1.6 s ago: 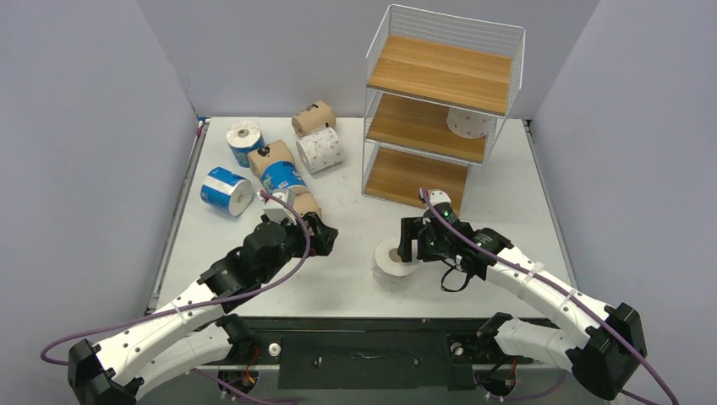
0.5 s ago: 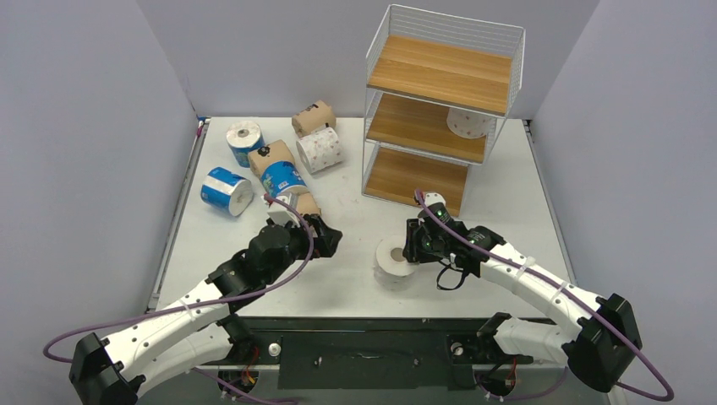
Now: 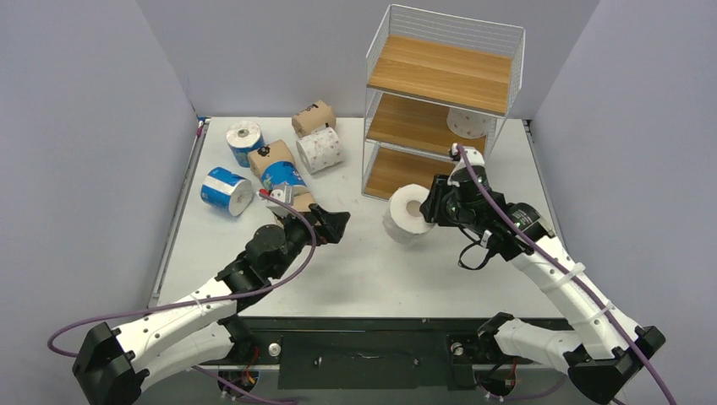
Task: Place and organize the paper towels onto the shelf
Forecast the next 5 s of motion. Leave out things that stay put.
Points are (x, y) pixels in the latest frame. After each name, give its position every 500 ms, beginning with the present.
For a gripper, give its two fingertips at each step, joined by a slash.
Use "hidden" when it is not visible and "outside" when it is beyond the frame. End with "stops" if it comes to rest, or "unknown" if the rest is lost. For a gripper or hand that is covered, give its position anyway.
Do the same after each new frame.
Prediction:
white dotted paper roll: (409, 215) (421, 188) (432, 160) (432, 152) (432, 145) (430, 138) (427, 132) (427, 125) (427, 118) (427, 112) (427, 109)
robot's left gripper: (323, 212)/(349, 213) (358, 183)/(386, 198) (379, 165)/(406, 188) (399, 157)/(423, 184) (405, 145)/(432, 170) (408, 136)/(436, 159) (405, 126)/(434, 146) (404, 118)/(433, 137) (407, 109)/(437, 129) (407, 103)/(438, 120) (409, 98)/(440, 114)
robot's right gripper: (422, 208)/(429, 208) (445, 166)/(452, 169) (448, 155)/(455, 158) (449, 143)/(456, 147) (444, 140)/(450, 144) (445, 133)/(453, 138) (439, 122)/(456, 134) (460, 137)/(478, 149) (469, 183)/(486, 190) (465, 204)/(481, 209) (464, 211)/(481, 214)

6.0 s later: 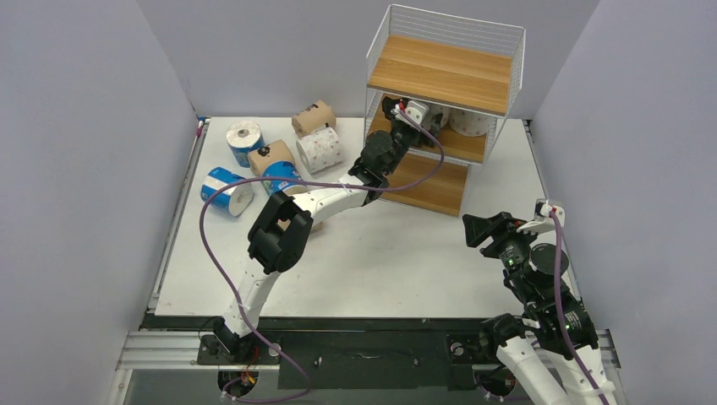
robot's left gripper: (413, 97)/(443, 113) (415, 97)/(445, 114) (411, 111)/(440, 129) (384, 127)/(417, 148) (278, 168)/(314, 165) (256, 236)/(288, 224) (247, 235)/(274, 216) (268, 227)/(284, 206) (276, 225)/(290, 204) (284, 223)/(295, 205) (289, 215)/(292, 209)
robot's right gripper: (464, 214)/(480, 219) (464, 215)/(481, 219) (464, 215)/(481, 219) (465, 216)/(481, 220) (430, 228)/(448, 231) (382, 241)/(403, 237) (339, 227)/(357, 225) (357, 240)/(374, 236) (372, 240)/(389, 236) (377, 244)/(395, 241) (379, 244)/(397, 241)

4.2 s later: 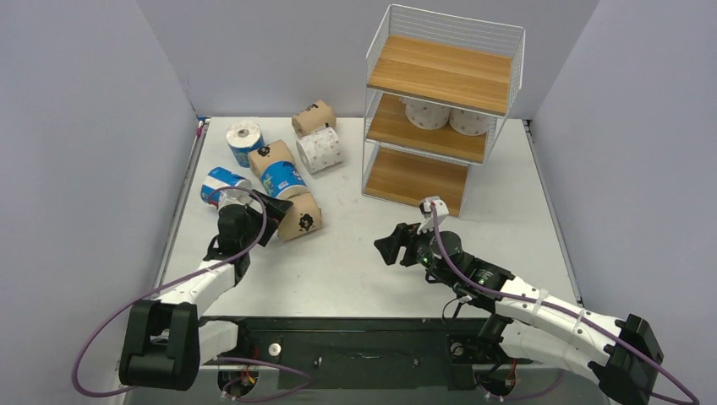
brown wrapped paper roll: (298, 217) (300, 218) (301, 215) (323, 216) (361, 253) (367, 260) stops
robot's left gripper: (278, 223)/(291, 203) (287, 220)/(294, 207) (289, 212)/(291, 209) (321, 210)/(325, 210) (363, 251)/(368, 254) (370, 252)/(382, 260) (353, 232)/(383, 250) (311, 245)/(339, 253) (304, 243)/(329, 249) stops
robot's right gripper: (376, 242)/(393, 238) (378, 244)/(396, 241) (381, 244)/(398, 241) (399, 241)/(418, 238) (422, 234)/(444, 235) (431, 233)/(455, 235) (420, 233)/(448, 236) (379, 243)/(405, 242) (370, 249)/(394, 248) (368, 252)/(388, 250) (371, 255)/(381, 254)

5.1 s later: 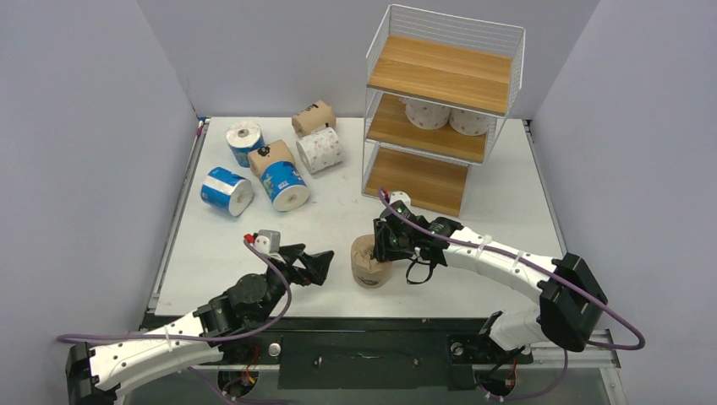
brown wrapped paper roll: (372, 261) (403, 211) (431, 165) (457, 124) (464, 102) (469, 97) (465, 91) (466, 87) (470, 83) (471, 78) (470, 72)
robot's left gripper: (307, 245)/(333, 251) (318, 224)/(347, 233) (342, 151)/(373, 160) (382, 122)/(411, 152) (413, 104)/(441, 143) (433, 97)/(461, 136) (427, 87)/(459, 123) (436, 77)/(469, 111) (441, 77)/(473, 110) (443, 72)/(475, 104) (444, 66)/(476, 97)
robot's right gripper: (374, 254)/(383, 253) (396, 222)/(404, 222) (453, 156)/(462, 157) (478, 121)/(487, 124) (478, 100)/(486, 105) (479, 95)/(487, 101) (475, 92)/(483, 98) (480, 83)/(488, 90) (479, 81)/(489, 90) (478, 75)/(490, 87) (477, 72)/(496, 93)

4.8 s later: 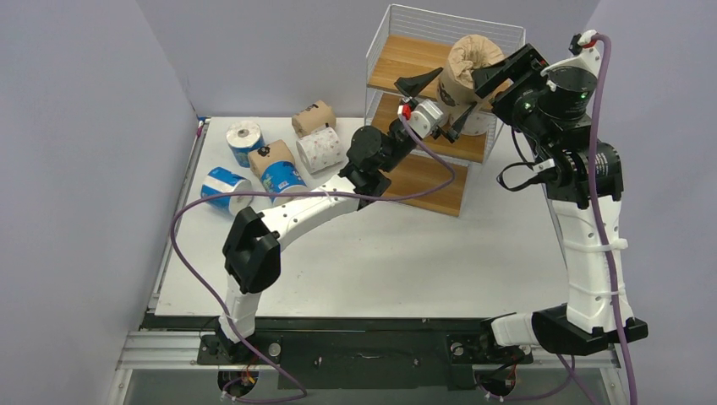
brown wrapped paper roll: (470, 74) (469, 67) (471, 66) (470, 64) (473, 63) (476, 62) stops
robot's left gripper: (443, 68)/(475, 100) (441, 64)/(473, 94) (443, 62)/(475, 92) (441, 57)/(474, 84) (445, 55)/(477, 81) (450, 54)/(481, 80) (448, 60)/(479, 84) (418, 49)/(440, 65) (433, 47)/(433, 47) (452, 69)/(452, 69) (462, 74)/(462, 74)
robot's right gripper: (475, 72)/(493, 91) (485, 73)/(505, 96) (492, 106)/(511, 125) (494, 157)/(514, 166) (466, 199)/(485, 202) (461, 212)/(480, 214) (461, 215)/(481, 217) (459, 218)/(479, 221) stops

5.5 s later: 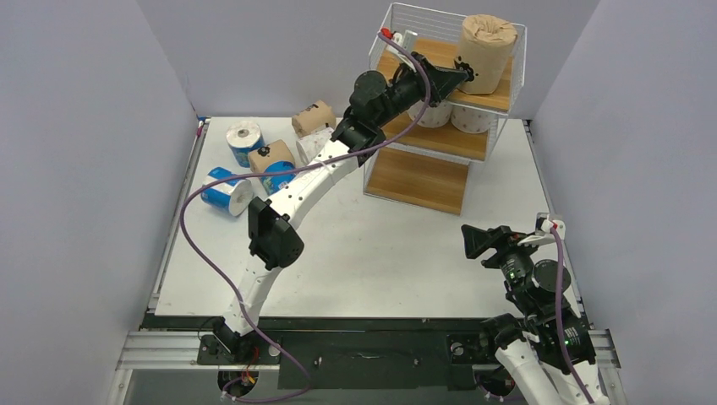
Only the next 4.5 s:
robot's left gripper: (467, 72)/(467, 72) (477, 75)/(477, 75) (469, 77)/(472, 79) (395, 78)/(408, 87) (363, 161)/(380, 166) (318, 190)/(334, 194) (308, 200)/(324, 204) (314, 209)/(330, 212) (317, 210)/(332, 213) (322, 213)/(337, 216)
robot's right gripper: (463, 224)/(482, 228) (464, 224)/(484, 228) (465, 223)/(486, 227) (505, 170)/(531, 180) (514, 87)/(540, 103) (464, 72)/(478, 78) (444, 65)/(458, 71) (453, 69)/(472, 78) (450, 69)/(488, 83) (463, 62)/(503, 75)

